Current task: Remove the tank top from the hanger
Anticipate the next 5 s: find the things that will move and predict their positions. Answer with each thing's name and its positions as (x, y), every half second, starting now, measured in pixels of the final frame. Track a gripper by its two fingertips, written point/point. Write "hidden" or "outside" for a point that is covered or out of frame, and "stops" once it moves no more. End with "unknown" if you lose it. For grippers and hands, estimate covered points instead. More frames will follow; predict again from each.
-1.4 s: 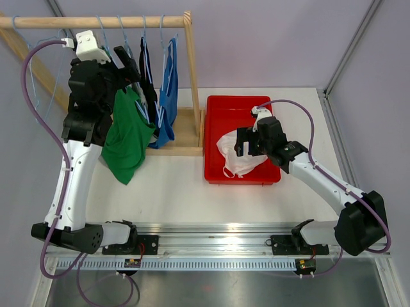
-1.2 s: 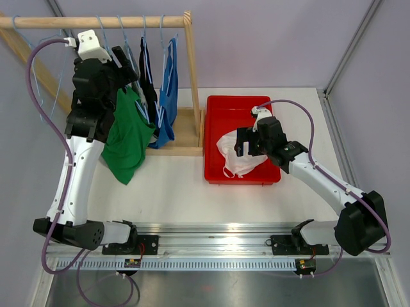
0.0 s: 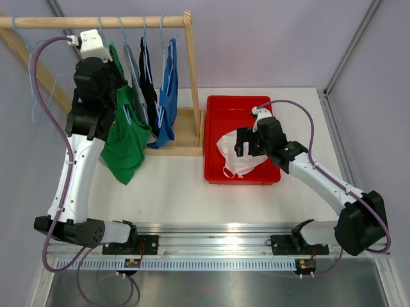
green tank top: (125, 129) (125, 134) (125, 139) (125, 145) (129, 150) (133, 154) (142, 156) (146, 157) stops
light blue wire hanger: (115, 77) (115, 93) (115, 109) (115, 127) (128, 149) (142, 171) (158, 169) (167, 164) stops
robot's left gripper: (113, 66)/(113, 66) (106, 54)/(107, 54) (100, 65)/(101, 64) (110, 117)/(111, 117) (129, 152)/(129, 152) (147, 171)/(147, 171) (158, 171)/(158, 171) (163, 163)/(163, 163) stops
robot's right gripper: (236, 148)/(256, 145) (235, 149)/(255, 146) (234, 150)/(254, 147) (234, 151)/(254, 148) (233, 151)/(253, 148) (232, 150)/(252, 147) (230, 150)/(249, 146) (221, 148)/(234, 140) (195, 156)/(206, 148) (187, 146)/(197, 139) (191, 143)/(192, 143)

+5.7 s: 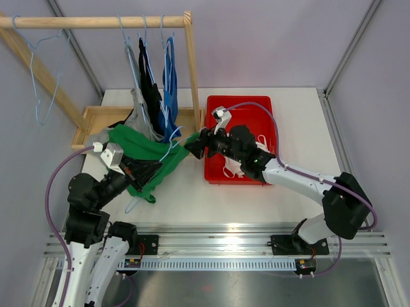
green tank top: (146, 157) (146, 157) (146, 157) (145, 156) (145, 155) (145, 155) (144, 154) (143, 159) (145, 172) (150, 189) (150, 187)
light blue wire hanger: (167, 164) (166, 164) (165, 163) (161, 167) (157, 174) (157, 173) (161, 152) (156, 132) (146, 120) (135, 114) (114, 124)
robot's left gripper: (162, 161)/(162, 161) (162, 161)/(162, 161) (159, 160)/(159, 160) (153, 166)/(153, 166) (150, 174)/(150, 174) (148, 178)/(148, 178) (148, 169)/(148, 170) (144, 155)/(144, 155) (136, 150)/(136, 150) (125, 149)/(125, 150) (101, 161)/(101, 161)
robot's right gripper: (186, 146)/(196, 140) (186, 144)/(195, 139) (191, 142)/(191, 142) (200, 140)/(200, 140) (200, 136)/(200, 136) (204, 134)/(204, 134) (204, 138)/(204, 138) (184, 160)/(184, 160) (174, 182)/(174, 182) (175, 190)/(175, 190) (172, 189)/(172, 189)

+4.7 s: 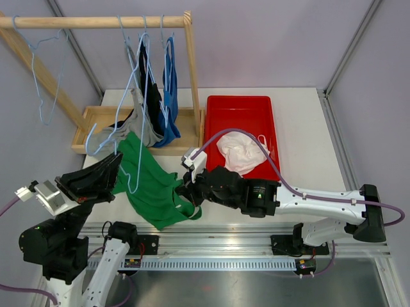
light blue wire hanger: (128, 115) (100, 133) (92, 140) (95, 138) (108, 113) (102, 81) (82, 62) (70, 63) (66, 69) stops
robot's left gripper: (119, 151)/(120, 151) (98, 163)/(98, 163) (96, 164)/(96, 164) (95, 150)/(95, 150) (107, 115)/(107, 115) (96, 76)/(96, 76) (77, 54)/(77, 54) (63, 57)/(63, 57) (62, 65)/(62, 65) (62, 64)/(62, 64) (57, 67)/(65, 62)
robot's right gripper: (177, 188)/(177, 188) (167, 196)/(167, 196) (160, 206)/(176, 188) (171, 198)/(188, 181) (193, 186)/(211, 171) (209, 185)/(228, 170) (221, 183)/(240, 169) (223, 186)/(242, 172) stops

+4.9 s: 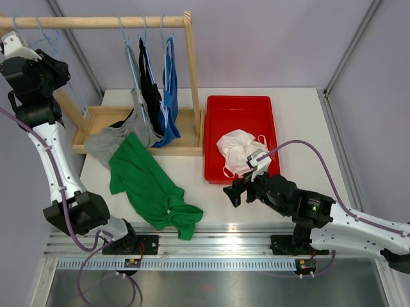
green tank top: (150, 189) (150, 189) (150, 189) (150, 189) (150, 189) (156, 188) (162, 187) (184, 178) (219, 164) (239, 141) (246, 114)
robot's left gripper: (59, 66)/(64, 63) (50, 83)/(76, 70) (101, 118)/(129, 122) (103, 133)/(130, 134) (102, 134)/(129, 134) stops
robot's right gripper: (224, 188)/(243, 175) (220, 189)/(239, 176) (202, 190)/(219, 176) (171, 192)/(187, 177) (162, 209)/(177, 193) (170, 209)/(180, 199) (186, 202)/(187, 201) (223, 176)/(225, 175) (249, 135)/(251, 134) (257, 86)/(259, 86) (247, 95)/(248, 95)

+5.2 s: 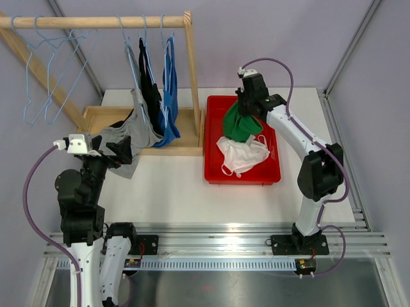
green tank top: (242, 122) (244, 134) (247, 135) stops
light blue wire hanger: (133, 72) (133, 72) (133, 72) (133, 72) (133, 72) (133, 72) (133, 72) (133, 72) (132, 72) (124, 72) (122, 70)
robot's left gripper: (102, 136)/(129, 135) (102, 136)/(129, 135) (102, 136)/(129, 135) (111, 132)/(137, 135) (120, 117)/(144, 124) (115, 93)/(140, 99) (112, 64)/(139, 65) (113, 56)/(139, 55) (118, 60)/(132, 59) (125, 59)/(125, 59) (122, 50)/(122, 50)
robot's right gripper: (241, 110)/(243, 109) (230, 114)/(250, 111) (230, 117)/(250, 114) (234, 122)/(254, 119) (228, 141)/(247, 137) (228, 147)/(248, 144) stops

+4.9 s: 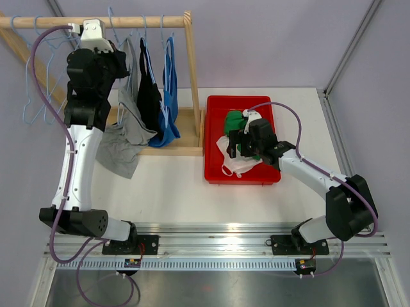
grey tank top: (125, 128) (122, 125) (127, 139) (129, 148) (127, 152) (128, 154) (132, 154) (136, 154) (139, 153) stops
light blue wire hanger: (122, 69) (118, 78) (122, 124) (129, 155) (141, 168) (151, 176) (161, 159) (172, 149) (178, 148) (182, 152) (185, 154)
robot's left gripper: (123, 53)/(124, 53) (117, 64)/(117, 64) (121, 113)/(121, 113) (128, 144)/(129, 144) (145, 165)/(145, 165) (156, 173)/(156, 173) (162, 157)/(162, 157) (183, 143)/(183, 143) (183, 144)/(183, 144) (191, 148)/(191, 148) (193, 151)/(193, 151)
robot's right gripper: (228, 150)/(247, 147) (228, 150)/(247, 147) (228, 151)/(247, 148) (228, 152)/(247, 149) (228, 154)/(247, 151) (228, 155)/(246, 151) (227, 155)/(246, 152) (226, 145)/(244, 139) (218, 144)/(230, 134) (204, 144)/(214, 135) (204, 139)/(207, 136)

